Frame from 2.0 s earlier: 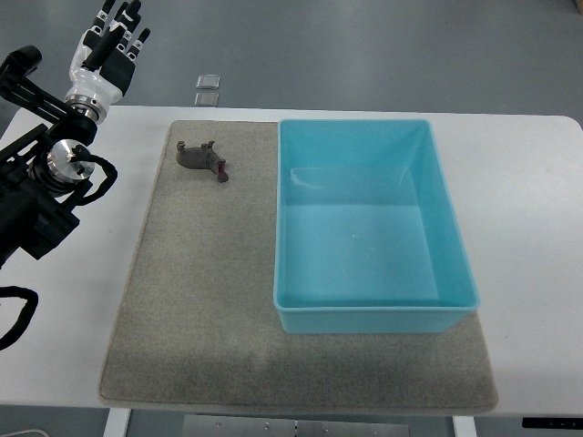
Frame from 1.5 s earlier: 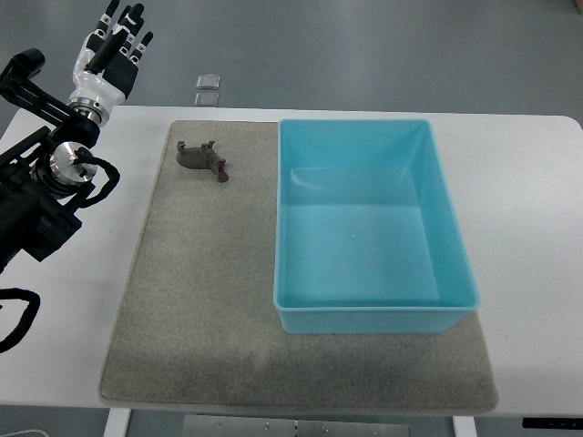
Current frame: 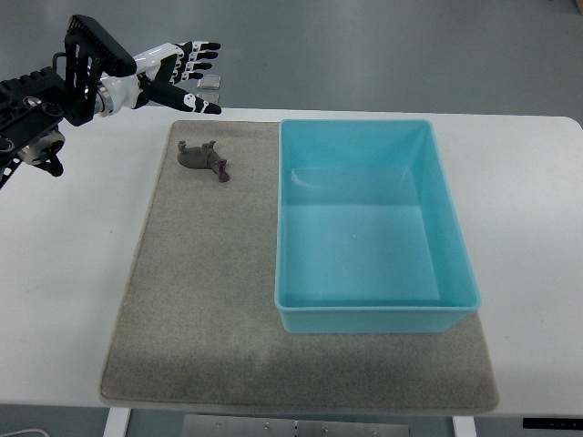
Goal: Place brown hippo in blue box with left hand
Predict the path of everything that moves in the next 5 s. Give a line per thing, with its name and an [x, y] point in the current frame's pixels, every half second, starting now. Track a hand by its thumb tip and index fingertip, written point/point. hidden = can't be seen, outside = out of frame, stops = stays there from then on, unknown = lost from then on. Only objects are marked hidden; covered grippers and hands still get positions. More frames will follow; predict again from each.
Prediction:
brown toy hippo: [201, 159] [201, 159] [201, 161] [199, 164] [197, 167] [196, 171] [211, 160] [248, 128] [296, 143] [325, 177] [327, 194]
black and white robot hand: [220, 111]/[220, 46] [198, 148]/[222, 88] [186, 176]/[224, 120] [187, 191]/[226, 139] [189, 196]/[223, 154] [193, 188]/[214, 165] [211, 172]/[226, 157] [245, 141]/[264, 125] [294, 158]/[316, 141] [323, 190]/[347, 176] [325, 193]/[354, 163]

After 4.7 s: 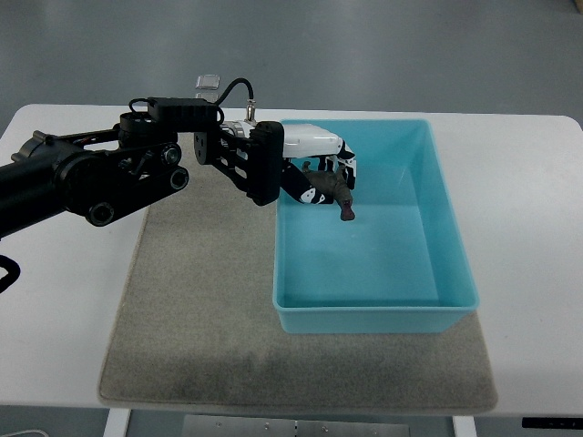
brown toy hippo: [330, 188] [325, 197] [320, 207] stops
black and white robot hand: [328, 200]/[352, 187] [323, 188]/[355, 149] [319, 176]/[358, 111] [292, 120]/[300, 53] [249, 46]/[212, 0] [204, 1]/[157, 0] [169, 7]/[151, 0] [165, 13]/[159, 0] [162, 18]/[167, 0] [158, 23]/[173, 0] [152, 22]/[166, 0]

